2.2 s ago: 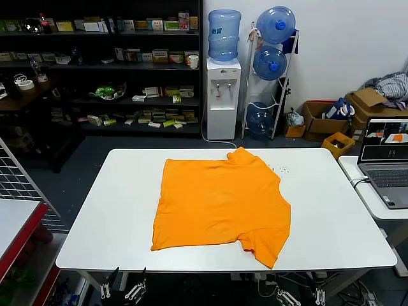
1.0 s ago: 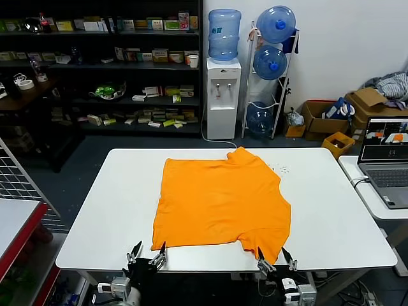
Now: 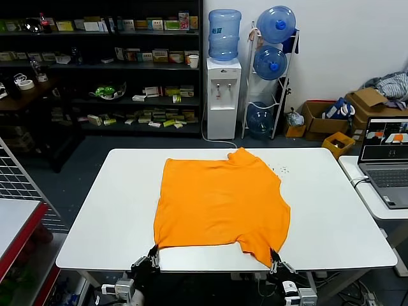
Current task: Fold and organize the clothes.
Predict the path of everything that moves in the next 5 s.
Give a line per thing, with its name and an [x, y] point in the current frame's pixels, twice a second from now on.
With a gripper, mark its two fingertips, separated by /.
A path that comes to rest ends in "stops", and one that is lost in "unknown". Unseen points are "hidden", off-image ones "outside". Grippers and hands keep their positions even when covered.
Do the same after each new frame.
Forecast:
orange T-shirt: [224, 205] [226, 218] [227, 211] [226, 203] [225, 201] [226, 201] [226, 201] [226, 201] [226, 201] [226, 204] [224, 212]
robot's left gripper: [156, 243]/[157, 243] [152, 253]/[153, 253] [152, 240]/[153, 240] [157, 214]/[158, 214] [157, 208]/[159, 208] [142, 216]/[159, 218] [142, 226]/[165, 226] [145, 223]/[165, 224] [154, 224]/[161, 225] [155, 224]/[157, 225] [144, 232]/[145, 232]
robot's right gripper: [275, 251]/[273, 251] [286, 266]/[284, 266] [291, 237]/[289, 237] [282, 212]/[280, 212] [276, 203]/[268, 202] [294, 214]/[272, 214] [303, 226]/[279, 225] [298, 228]/[280, 226] [294, 228]/[288, 227] [296, 228]/[294, 228] [302, 243]/[300, 243]

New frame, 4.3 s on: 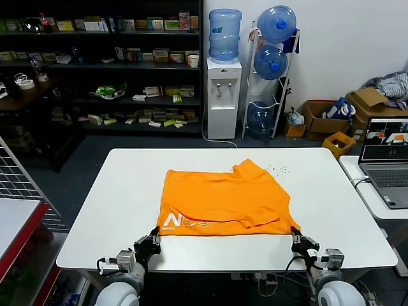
orange T-shirt: [226, 201] [224, 209] [222, 217] [221, 221] [221, 221] [221, 221] [221, 221] [221, 221] [221, 222] [222, 223] [222, 231]
robot's left gripper: [157, 225]/[159, 225] [149, 226]/[150, 226] [141, 245]/[142, 245] [130, 229]/[144, 228] [138, 194]/[159, 192] [147, 183]/[166, 182] [152, 187]/[169, 187] [160, 188]/[166, 188] [162, 185]/[163, 185] [160, 186]/[161, 186] [159, 202]/[161, 202]
robot's right gripper: [294, 228]/[292, 227] [300, 235]/[298, 235] [304, 253]/[300, 252] [307, 225]/[288, 225] [280, 181]/[259, 179] [263, 175]/[244, 174] [257, 179]/[243, 179] [248, 179]/[245, 180] [250, 172]/[249, 172] [263, 181]/[261, 181] [272, 202]/[270, 202]

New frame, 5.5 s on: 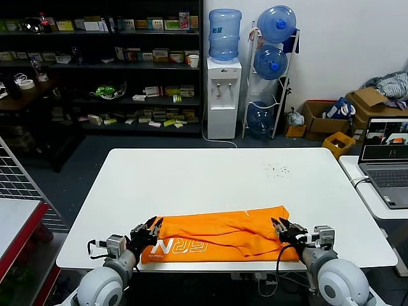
orange T-shirt: [222, 236] [222, 236] [222, 236] [221, 236] [201, 234] [155, 231] [140, 229] [147, 229] [155, 229] [159, 229] [159, 229]
robot's left gripper: [157, 216]/[164, 217] [148, 224]/[169, 226] [147, 229]/[166, 230] [154, 231]/[160, 232] [147, 227]/[149, 227] [99, 215]/[100, 215] [69, 211]/[71, 211] [132, 215]/[133, 214] [166, 213]/[168, 213] [164, 212]/[179, 208] [121, 217]/[143, 215]
robot's right gripper: [281, 220]/[272, 220] [296, 227]/[273, 227] [300, 229]/[275, 228] [300, 229]/[275, 229] [298, 225]/[273, 225] [292, 221]/[268, 220] [291, 223]/[267, 222] [298, 231]/[273, 230] [299, 234]/[274, 232] [298, 233]/[274, 231] [295, 233]/[271, 232]

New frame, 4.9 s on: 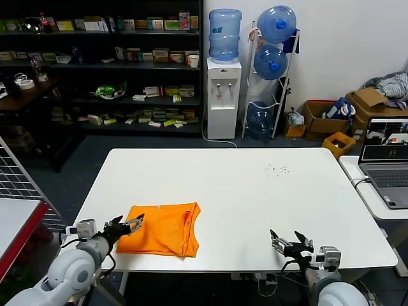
orange T-shirt: [159, 229] [159, 229] [159, 229] [159, 229] [161, 228] [127, 222] [102, 217] [111, 214] [170, 215] [213, 216] [222, 219]
robot's left gripper: [125, 216]/[148, 213] [114, 222]/[135, 222] [121, 223]/[134, 224] [130, 222]/[131, 222] [135, 212]/[136, 212] [106, 204]/[108, 204] [65, 194]/[67, 194] [90, 200]/[91, 200] [202, 204]/[204, 203] [244, 202]/[246, 202] [245, 195]/[256, 193]
robot's right gripper: [296, 233]/[271, 231] [298, 235]/[273, 233] [298, 236]/[273, 234] [298, 236]/[273, 234] [295, 232]/[271, 231] [292, 225]/[268, 225] [292, 223]/[268, 222] [296, 227]/[271, 226] [306, 236]/[281, 233] [308, 236]/[282, 234] [305, 223]/[280, 224]

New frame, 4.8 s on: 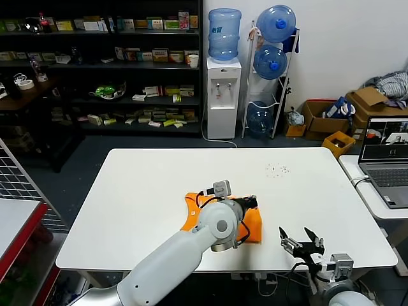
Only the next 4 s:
robot's left gripper: [250, 199]/[256, 198] [195, 189]/[212, 185] [123, 217]/[148, 216] [115, 231]/[144, 235] [111, 234]/[141, 239] [109, 235]/[139, 239] [106, 234]/[137, 238] stops
robot's right gripper: [306, 231]/[281, 230] [309, 218]/[283, 221] [326, 219]/[299, 222] [331, 228]/[302, 231] [330, 229]/[300, 232] [331, 229]/[302, 232] [335, 230]/[306, 232] [334, 229]/[304, 231] [332, 228]/[303, 230]

